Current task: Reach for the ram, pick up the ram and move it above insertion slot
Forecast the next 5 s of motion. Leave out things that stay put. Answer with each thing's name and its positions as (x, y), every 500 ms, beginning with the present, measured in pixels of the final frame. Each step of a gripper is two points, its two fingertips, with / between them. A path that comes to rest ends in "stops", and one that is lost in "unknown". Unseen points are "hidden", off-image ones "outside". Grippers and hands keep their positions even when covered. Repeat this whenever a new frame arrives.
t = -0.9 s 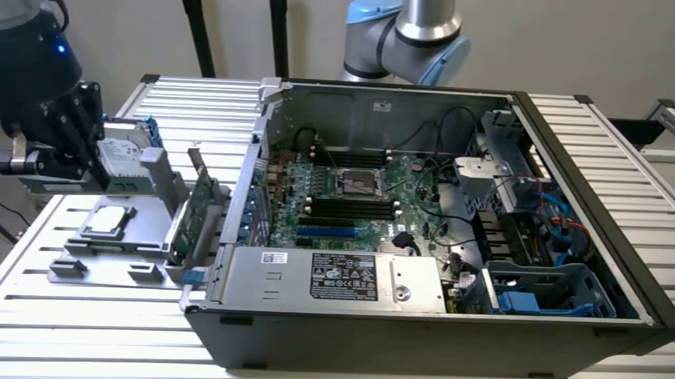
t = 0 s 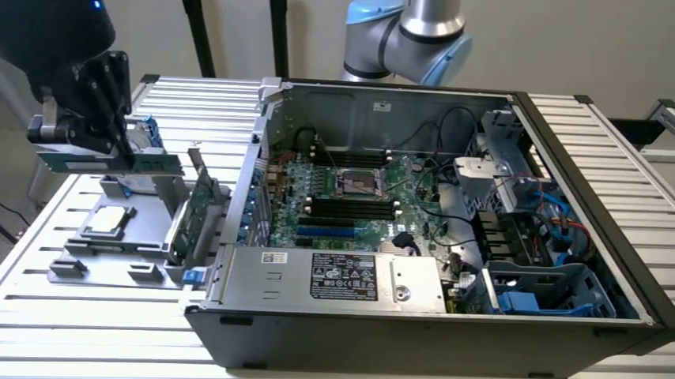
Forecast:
green RAM stick: (110, 163) (129, 155) (149, 147) (168, 139) (188, 132) (212, 130) (237, 129) (262, 128) (287, 126) (308, 124) (327, 124)
black robot gripper: (127, 168)/(131, 163) (144, 161)/(148, 155) (162, 153)/(165, 147) (179, 145)/(182, 139) (198, 138)/(201, 132) (222, 137)/(225, 131) (248, 137)/(249, 130) (273, 135)/(274, 129) (297, 134)/(298, 127) (320, 131)/(320, 125) (339, 131)/(339, 124)

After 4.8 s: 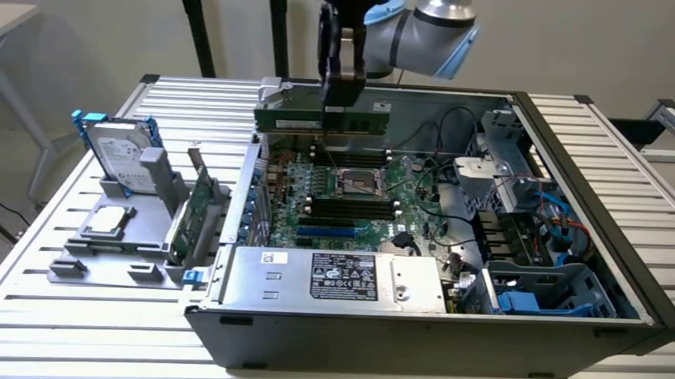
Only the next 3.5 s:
green RAM stick: (321, 122) (337, 126) (353, 130) (360, 134) (364, 137) (368, 138) stops
black robot gripper: (333, 130)/(333, 123) (349, 133)/(349, 126) (364, 136)/(364, 130) (370, 140)/(370, 134) (374, 143)/(374, 137) (377, 144)/(377, 138) stops

